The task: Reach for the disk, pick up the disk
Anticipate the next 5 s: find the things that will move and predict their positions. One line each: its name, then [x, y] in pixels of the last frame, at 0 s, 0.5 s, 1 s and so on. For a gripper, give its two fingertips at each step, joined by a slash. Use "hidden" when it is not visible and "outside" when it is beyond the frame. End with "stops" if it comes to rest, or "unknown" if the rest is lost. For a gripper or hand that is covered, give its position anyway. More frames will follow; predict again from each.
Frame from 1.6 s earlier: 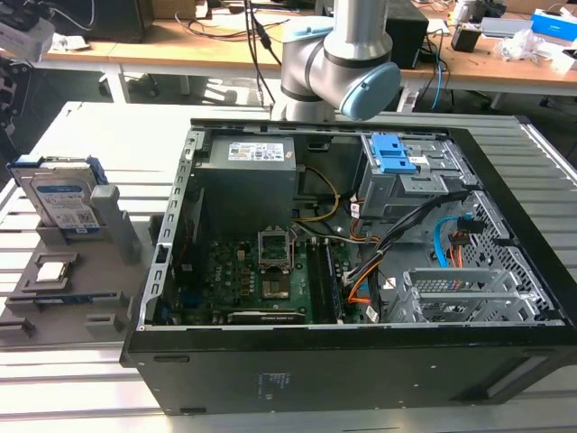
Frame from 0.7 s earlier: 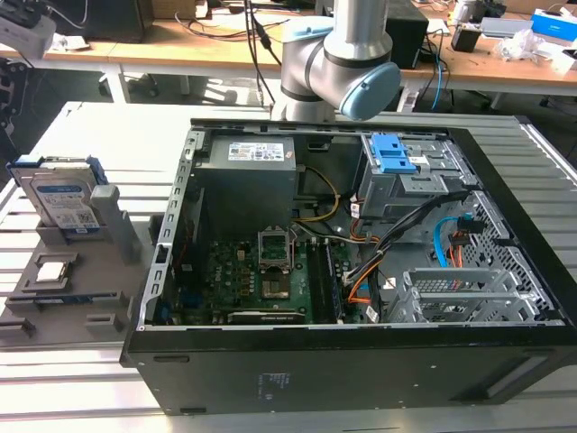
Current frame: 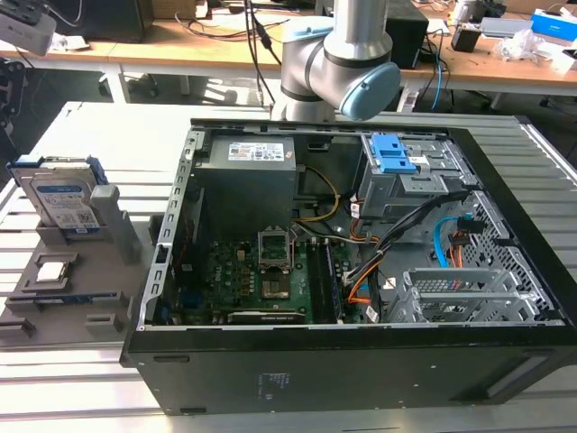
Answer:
gripper: [4, 156]/[3, 156] [3, 156]/[3, 156] [3, 156]/[3, 156] [3, 156]/[3, 157] [3, 157]/[2, 157] [2, 157]/[2, 157] [2, 157]/[2, 157] [8, 149]/outside [11, 144]/outside [17, 136]/outside [22, 130]/[4, 151]

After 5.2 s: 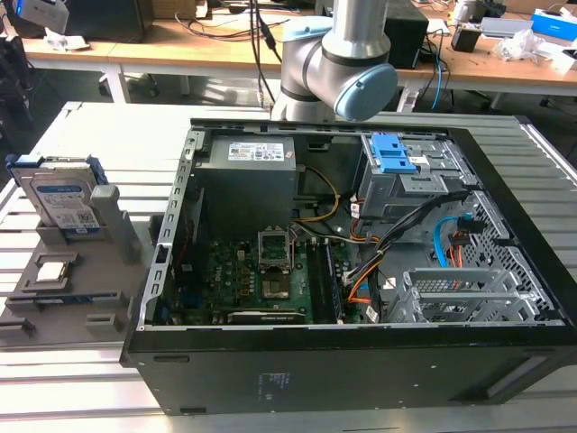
gripper: [22, 129]/[5, 151] [23, 131]/[6, 152] [25, 134]/[8, 155] [26, 136]/[10, 157] [29, 140]/[12, 162] [32, 147]/[17, 168] [34, 150]/[19, 171] [37, 153]/[23, 174] [40, 159]/[27, 180] [42, 165]/[30, 186] [46, 172]/[34, 193]

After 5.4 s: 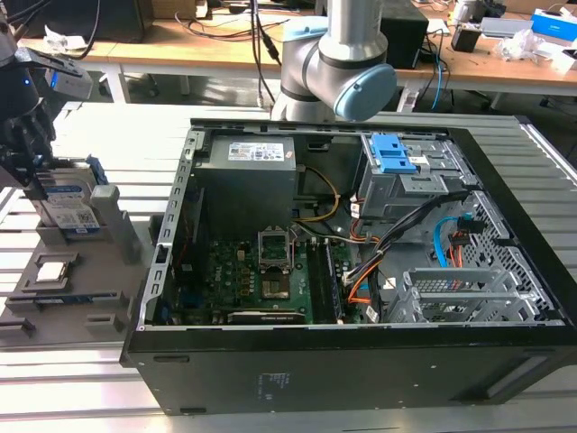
hard disk in blue caddy: [64, 198] [64, 198] [64, 198] [64, 198] [64, 198] [63, 197] [62, 194] [61, 189] [60, 186] [58, 183] [57, 180]
gripper: [48, 176]/[36, 197] [48, 178]/[38, 196] [47, 181]/[40, 194] [47, 182]/[40, 195] [47, 182]/[40, 195] [47, 181]/[39, 194] [44, 177]/[37, 190] [41, 172]/[34, 184] [39, 167]/[31, 180] [36, 163]/[28, 175] [34, 158]/[25, 171]

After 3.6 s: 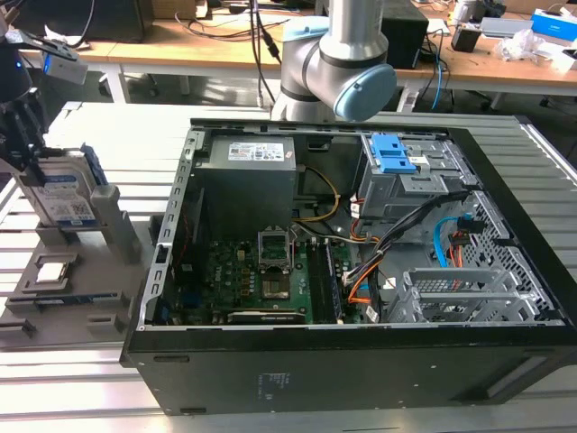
hard disk in blue caddy: [60, 189] [59, 185] [58, 182] [57, 179] [56, 176] [55, 173] [54, 170] [53, 167] [52, 165] [51, 161] [50, 157]
gripper: [41, 171]/[33, 184] [38, 166]/[30, 179] [36, 162]/[27, 174] [33, 158]/[25, 170] [31, 154]/[23, 167] [29, 150]/[20, 163] [27, 148]/[19, 160] [26, 145]/[17, 158] [24, 143]/[15, 155] [22, 139]/[13, 152] [20, 135]/[10, 148]

